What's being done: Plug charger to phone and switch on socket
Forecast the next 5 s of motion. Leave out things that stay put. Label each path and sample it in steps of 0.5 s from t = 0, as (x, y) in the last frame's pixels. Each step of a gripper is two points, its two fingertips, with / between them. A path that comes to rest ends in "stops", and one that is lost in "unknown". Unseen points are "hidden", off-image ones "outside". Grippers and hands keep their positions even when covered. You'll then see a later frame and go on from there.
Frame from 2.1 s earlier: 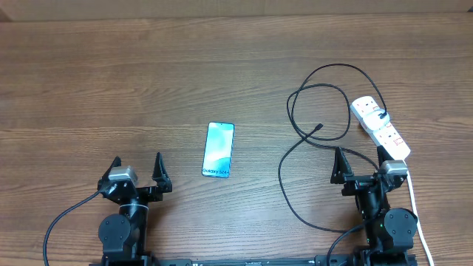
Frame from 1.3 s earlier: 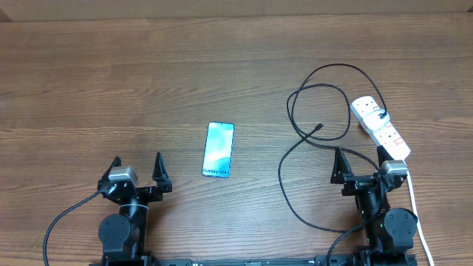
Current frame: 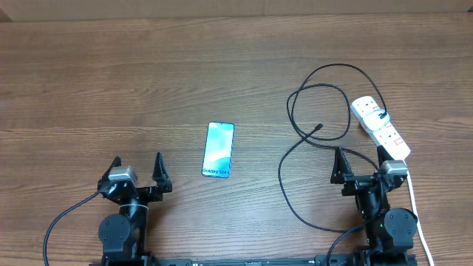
robot's left gripper: (120, 159)/(158, 154) (121, 158)/(159, 154) (122, 155)/(162, 154) (114, 124)/(159, 127) (155, 105)/(198, 110) (191, 128)/(230, 136) (201, 147)/(235, 153) (201, 147)/(234, 150) (200, 155)/(233, 158) (203, 151)/(236, 152) (204, 150)/(235, 152)

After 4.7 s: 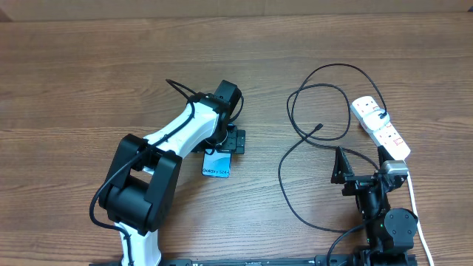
Galaxy smartphone with blue screen: (218, 150) (217, 152) (218, 152) (223, 154) (236, 156) (251, 151) (258, 145) stops
robot's left gripper: (204, 149)/(236, 151) (204, 150)/(230, 152) (205, 152)/(229, 154) (210, 159)/(233, 154) (232, 163)/(249, 151) (247, 158)/(259, 142) (256, 152)/(262, 132) stops
robot's right gripper: (338, 150)/(377, 147) (338, 150)/(377, 147) (338, 150)/(377, 147) (338, 150)/(377, 147) (338, 150)/(377, 147) (338, 150)/(377, 147) (338, 150)/(377, 147) (338, 150)/(377, 147) (338, 150)/(377, 147) (327, 154)/(350, 151) (314, 166)/(331, 157)

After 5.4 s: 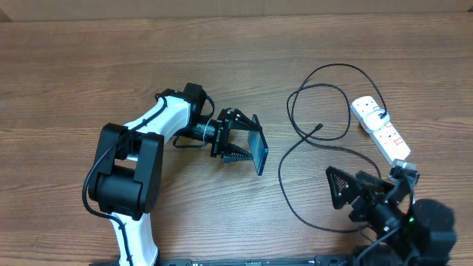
Galaxy smartphone with blue screen: (258, 145) (258, 145) (258, 145) (258, 145) (258, 145) (257, 145) (256, 146) (270, 138) (260, 135) (253, 131) (249, 128)
robot's left gripper: (255, 154)/(262, 130) (256, 154)/(262, 130) (256, 154)/(262, 130) (256, 154)/(262, 130) (256, 154)/(262, 130) (256, 154)/(262, 130) (253, 158)/(262, 126) (229, 144)/(233, 112) (231, 151)/(236, 122) (238, 131)/(238, 128) (238, 129)/(239, 125)
robot's right gripper: (328, 174)/(356, 175) (313, 156)/(334, 149) (280, 156)/(313, 150) (249, 160)/(289, 157) (252, 152)/(271, 152) (257, 155)/(261, 155) (257, 153)/(259, 154) (270, 143)/(270, 143) (259, 135)/(259, 135) (245, 133)/(246, 133) (244, 130)/(244, 130)

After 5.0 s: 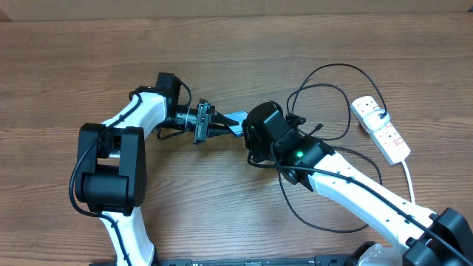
Galaxy smartphone with blue screen: (249, 128) (247, 125) (243, 123) (239, 121) (239, 117) stops
robot's left gripper: (238, 129)/(239, 125) (238, 131)/(240, 121) (240, 124)/(241, 123) (238, 120)/(238, 119) (239, 116)/(239, 115) stops
robot's right gripper: (244, 130)/(244, 130) (239, 129)/(239, 129) (236, 123)/(237, 129) (239, 105)/(256, 134) (288, 121)/(312, 134) (297, 139)/(313, 150) (305, 131)/(316, 141) (300, 143)/(307, 149) (304, 169)/(305, 170) (294, 160)/(309, 169) (294, 153)/(305, 159)

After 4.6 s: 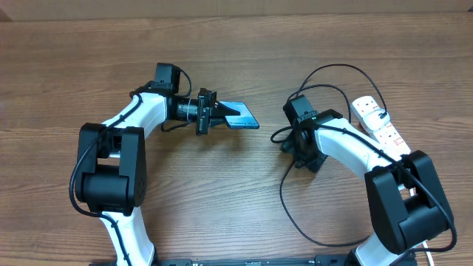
Galaxy smartphone with blue screen: (239, 115) (239, 114) (239, 111) (239, 102) (241, 102) stops
black charger cable: (329, 147) (330, 149) (330, 152) (327, 155) (323, 153) (321, 151) (320, 149) stops
robot's left gripper: (240, 115)/(240, 115) (240, 115)/(240, 115) (240, 111)/(240, 111) (241, 103)/(241, 102) (241, 101)/(241, 101) (242, 101)/(242, 101) (247, 104)/(247, 103) stops
robot's right gripper: (290, 153)/(309, 165) (296, 155)/(302, 158) (305, 166)/(305, 166) (281, 186)/(281, 186) (258, 183)/(258, 183) (260, 167)/(260, 167) (257, 166)/(257, 166) (252, 167)/(252, 167) (252, 165)/(252, 165) stops

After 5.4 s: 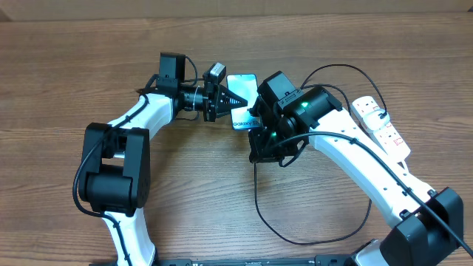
robot's right gripper: (253, 162)/(253, 162) (253, 161)/(253, 161) (252, 161)/(252, 161) (252, 162)/(252, 162) (252, 163)/(252, 163) (252, 163)/(252, 163) (252, 162)/(252, 162) (251, 161)/(251, 161) (248, 148)/(248, 148) (255, 151)/(255, 151) (249, 159)/(249, 159)

